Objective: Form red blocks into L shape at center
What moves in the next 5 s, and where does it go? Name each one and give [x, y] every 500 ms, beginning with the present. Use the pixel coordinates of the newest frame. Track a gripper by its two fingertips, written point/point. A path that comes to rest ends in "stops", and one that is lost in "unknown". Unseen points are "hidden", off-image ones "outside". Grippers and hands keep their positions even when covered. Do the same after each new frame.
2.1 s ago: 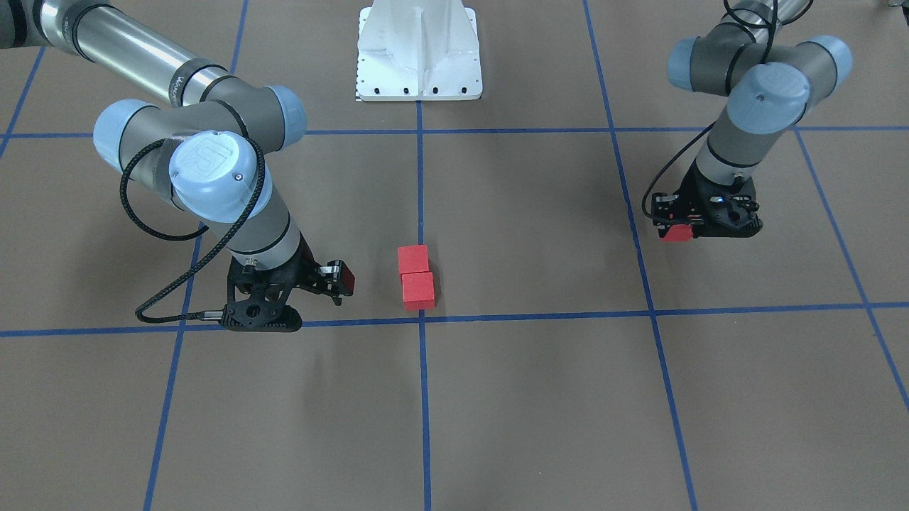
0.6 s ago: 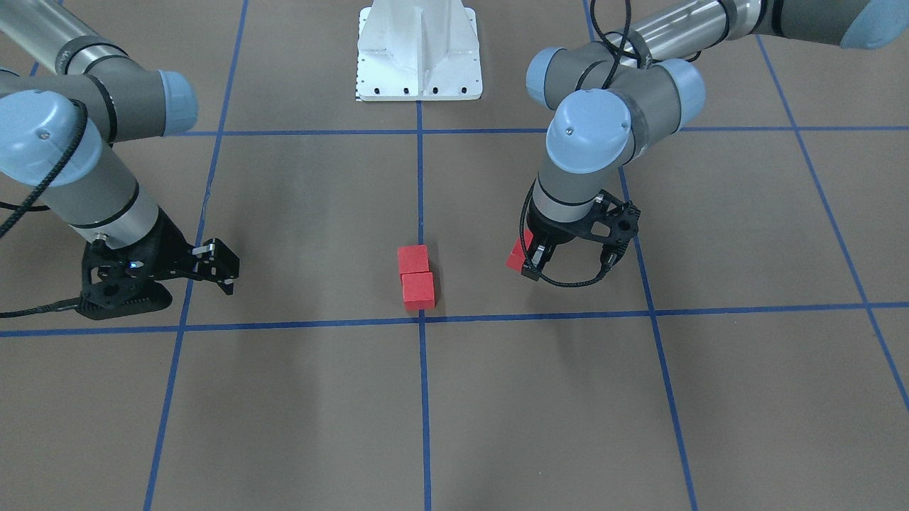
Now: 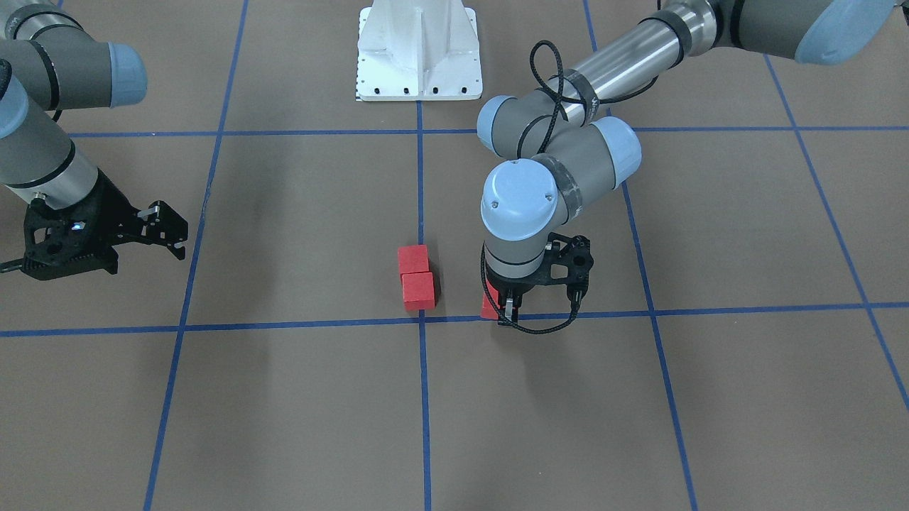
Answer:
red block: [497, 299] [483, 296] [470, 292] [468, 293] [462, 291] [454, 288] stops
robot's left gripper: [512, 289]/[509, 317] [496, 287]/[498, 315] [480, 278]/[483, 306] [477, 278]/[483, 306] [467, 276]/[471, 303] [464, 274]/[467, 301] [461, 270]/[464, 297] stops
robot's right gripper: [182, 257]/[120, 270] [168, 241]/[108, 258] stops

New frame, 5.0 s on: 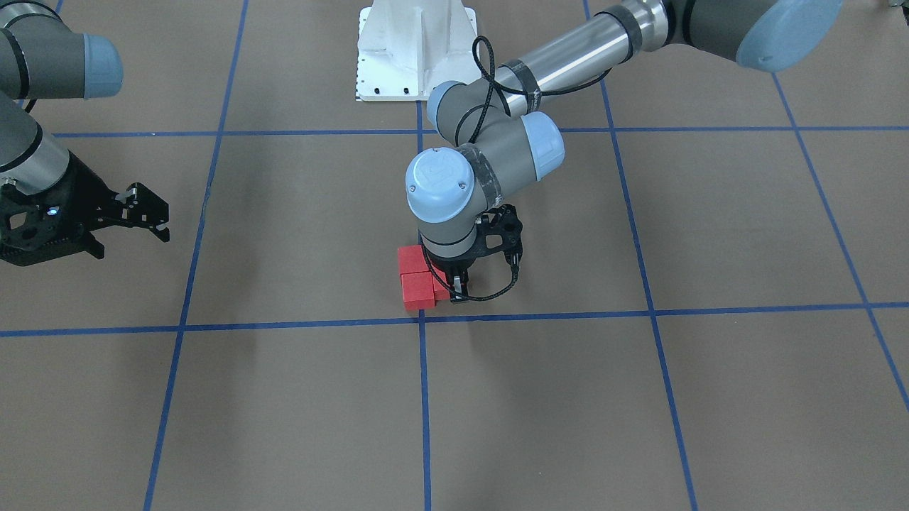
robot's left gripper: [457, 268]/[460, 295] [458, 269]/[462, 296] [458, 269]/[461, 296] [458, 268]/[461, 297] [457, 263]/[461, 300] [462, 261]/[467, 308] [505, 265]/[502, 317] [628, 253]/[597, 293] [827, 231]/[767, 245] outside outside
robot's right gripper: [166, 238]/[106, 254] [165, 238]/[105, 254] [165, 238]/[105, 254] [165, 238]/[105, 254] [165, 238]/[105, 254] [168, 237]/[108, 253] [147, 239]/[84, 255] [64, 254]/outside [7, 276]/outside outside outside

